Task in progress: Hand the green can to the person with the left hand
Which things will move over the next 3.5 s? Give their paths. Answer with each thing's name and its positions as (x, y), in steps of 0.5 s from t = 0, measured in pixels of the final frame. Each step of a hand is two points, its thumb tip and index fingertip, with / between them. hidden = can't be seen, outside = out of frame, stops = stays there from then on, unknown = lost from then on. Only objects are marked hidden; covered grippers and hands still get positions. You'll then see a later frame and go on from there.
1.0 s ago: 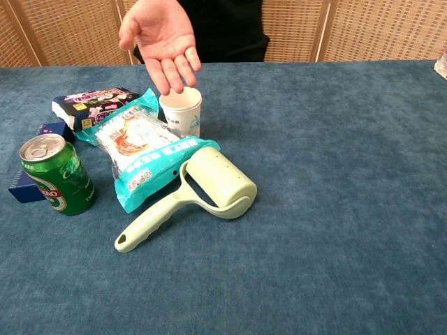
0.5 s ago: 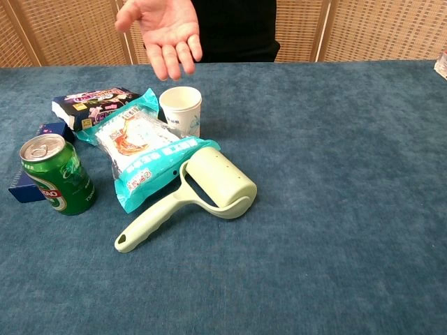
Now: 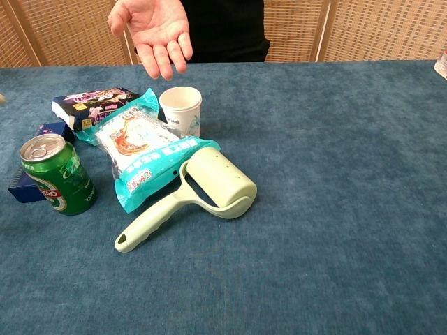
green beer can: (59, 174) (59, 174) (60, 169) (56, 134) (64, 67) (102, 0) (131, 10) (141, 14)
left robot hand: (0, 195)/(5, 100) (31, 197)/(53, 116) (57, 189)/(75, 125) (55, 157)/(69, 100) (46, 121)/(60, 53) outside (131, 10)/(145, 0) outside
human hand: (116, 34)/(154, 77) (124, 39)/(155, 75) (127, 41)/(158, 71) (124, 44)/(154, 72) (117, 44)/(147, 71) (106, 40)/(141, 65) (104, 26)/(137, 56) (119, 35)/(148, 49)

